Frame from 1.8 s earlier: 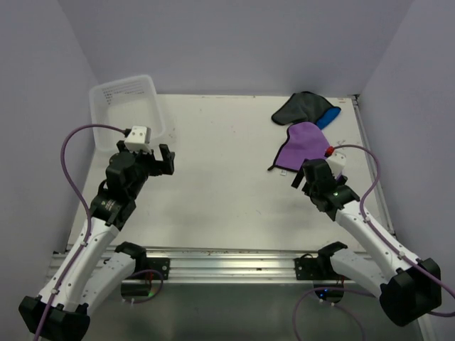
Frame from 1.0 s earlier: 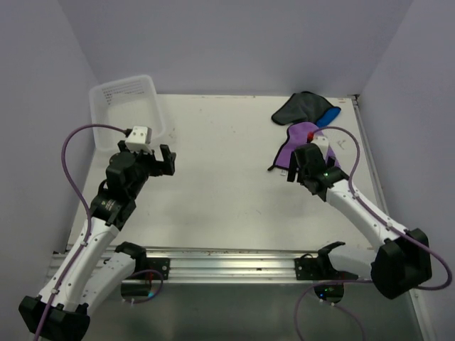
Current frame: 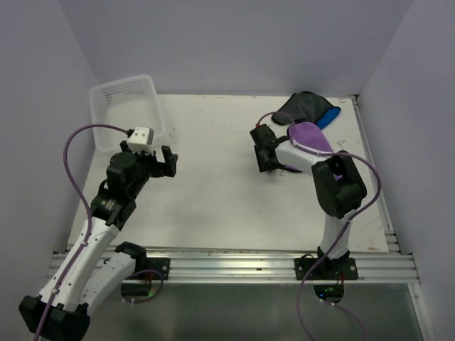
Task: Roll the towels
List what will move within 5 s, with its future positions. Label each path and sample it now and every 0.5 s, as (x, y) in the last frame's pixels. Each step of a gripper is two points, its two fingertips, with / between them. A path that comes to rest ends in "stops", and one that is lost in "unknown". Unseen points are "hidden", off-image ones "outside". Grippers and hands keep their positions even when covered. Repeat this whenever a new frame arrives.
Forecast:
purple and dark grey towel: (306, 151) (306, 151) (306, 151) (293, 159) (247, 173) (216, 185) (224, 190) (235, 192) stops
robot's left gripper: (150, 152)/(176, 155) (151, 152)/(177, 155) (151, 152)/(177, 155) (150, 151)/(176, 155) (136, 151)/(164, 151) (126, 151)/(154, 149) (155, 154)/(179, 157) (179, 168)/(198, 173) (178, 157)/(198, 169) (193, 167)/(205, 186) (195, 166)/(205, 185)
robot's right gripper: (267, 169)/(277, 166) (270, 167)/(276, 166) (273, 168)/(274, 168) (268, 164)/(268, 164) (219, 156)/(219, 156) (190, 161)/(190, 161) (239, 178)/(239, 178) (265, 197)/(265, 197) (263, 196)/(263, 196) (260, 195)/(260, 195) (259, 195)/(259, 195)

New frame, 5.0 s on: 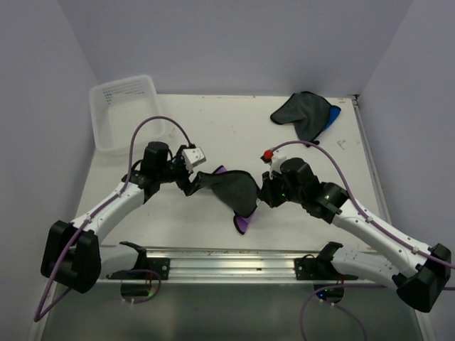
purple and dark grey towel: (235, 193) (233, 190) (232, 190) (231, 192) (231, 193) (230, 189) (231, 179) (219, 180) (224, 192) (228, 191) (224, 194)
robot's left gripper: (195, 167)/(205, 185) (198, 173)/(201, 177) (199, 149)/(209, 168) (212, 155)/(214, 173) (206, 175)/(207, 177) (204, 167)/(204, 167) (206, 157)/(206, 157) (193, 152)/(193, 152) (197, 161)/(197, 161) (205, 158)/(205, 158) (203, 153)/(203, 153)
robot's right gripper: (259, 195)/(259, 195) (258, 196)/(258, 196) (255, 199)/(255, 199) (255, 200)/(255, 200) (255, 200)/(255, 200) (255, 200)/(255, 200) (257, 173)/(257, 173) (267, 179)/(267, 179) (266, 180)/(266, 180) (269, 170)/(269, 170) (271, 189)/(271, 189)

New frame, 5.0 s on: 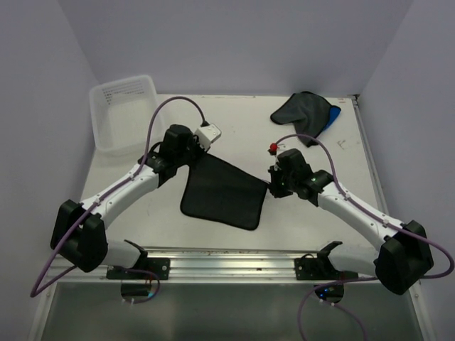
purple and dark grey towel: (223, 195) (222, 197) (219, 201) (219, 203) (219, 205) stops
robot's left gripper: (203, 153)/(203, 153) (198, 162)/(198, 162) (192, 167)/(192, 167) (190, 175)/(190, 175) (191, 179)/(191, 179) (192, 183)/(192, 183) (193, 189)/(193, 189) (191, 197)/(191, 197) (190, 193)/(192, 197) (185, 182)/(191, 190) (185, 179)/(192, 186)
robot's right gripper: (271, 190)/(271, 190) (265, 196)/(265, 196) (263, 205)/(263, 205) (261, 212)/(261, 212) (258, 223)/(258, 223) (258, 225)/(258, 225) (259, 226)/(259, 226) (259, 226)/(259, 226) (260, 227)/(260, 227) (260, 227)/(260, 227) (255, 230)/(265, 226)

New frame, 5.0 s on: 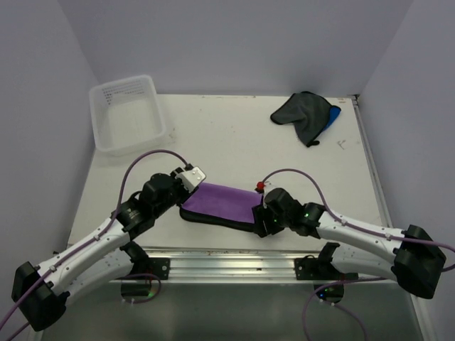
robot's left gripper: (185, 179)/(192, 186) (184, 175)/(191, 182) (196, 174)/(202, 177) (184, 184)/(195, 186) (170, 193)/(186, 191) (172, 196)/(187, 194) (181, 194)/(195, 194) (187, 196)/(201, 197) (182, 201)/(194, 200) (184, 207)/(192, 206) (185, 207)/(190, 206)
robot's right gripper: (255, 231)/(266, 225) (256, 216)/(258, 216) (233, 197)/(236, 197) (224, 197)/(226, 197) (229, 204)/(230, 203) (240, 213)/(240, 213) (249, 208)/(249, 208) (248, 205)/(250, 204) (255, 202)/(257, 201) (259, 204)/(260, 204) (260, 205)/(261, 205)

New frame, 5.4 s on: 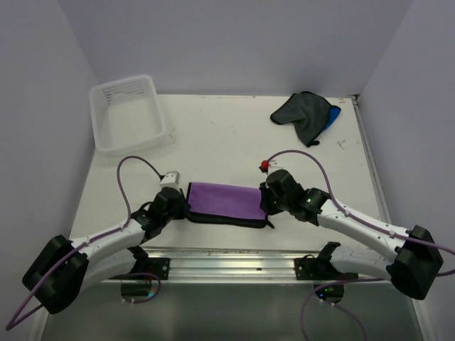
robot's left gripper: (187, 206)/(189, 205) (188, 201)/(190, 201) (188, 203)/(190, 203) (187, 203)/(189, 203) (189, 200)/(189, 200) (194, 195)/(194, 195) stops
robot's right gripper: (261, 206)/(262, 205) (263, 209)/(265, 208) (263, 210)/(266, 209) (263, 211)/(266, 210) (263, 211)/(266, 210) (265, 210)/(268, 209) (269, 216)/(273, 215) (266, 223)/(271, 221) (266, 226)/(269, 224) (268, 225)/(268, 225) (270, 223)/(270, 223)

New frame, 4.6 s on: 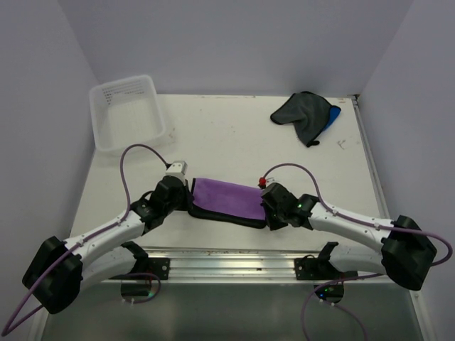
robot's left gripper: (192, 197)/(192, 197) (192, 196)/(192, 196) (189, 196)/(189, 196) (188, 202)/(188, 202) (181, 204)/(197, 205) (180, 186)/(202, 187) (214, 178)/(214, 178) (212, 184)/(212, 184) (209, 187)/(209, 187) (203, 188)/(203, 188) (205, 189)/(205, 189)
robot's right gripper: (269, 224)/(269, 224) (269, 223)/(269, 223) (269, 224)/(269, 224) (270, 226)/(270, 226) (263, 231)/(276, 226) (261, 211)/(265, 209) (239, 191)/(239, 191) (223, 186)/(223, 186) (219, 189)/(219, 189) (220, 187)/(220, 187) (232, 189)/(232, 189)

